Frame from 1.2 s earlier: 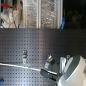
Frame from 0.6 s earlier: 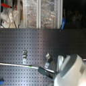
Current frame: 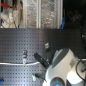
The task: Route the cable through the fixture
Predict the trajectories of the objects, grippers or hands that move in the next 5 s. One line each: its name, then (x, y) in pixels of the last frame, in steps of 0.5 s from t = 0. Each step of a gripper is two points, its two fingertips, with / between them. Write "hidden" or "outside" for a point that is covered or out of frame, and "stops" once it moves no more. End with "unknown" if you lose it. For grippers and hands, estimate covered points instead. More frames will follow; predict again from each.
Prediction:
white cable with green marker: (43, 62) (42, 58) (42, 57) (41, 55) (42, 55) (42, 57) (42, 57) (43, 57) (43, 56) (43, 56) (43, 55)
robot's right gripper: (50, 41)/(50, 40) (47, 36)/(47, 35) (43, 33)/(43, 32) (43, 36)/(44, 36) (42, 35)/(42, 34) (42, 38)/(43, 37) (42, 37)/(43, 37) (43, 38)/(43, 37) (43, 38)/(44, 37) (43, 38)/(43, 37) (43, 36)/(44, 35)

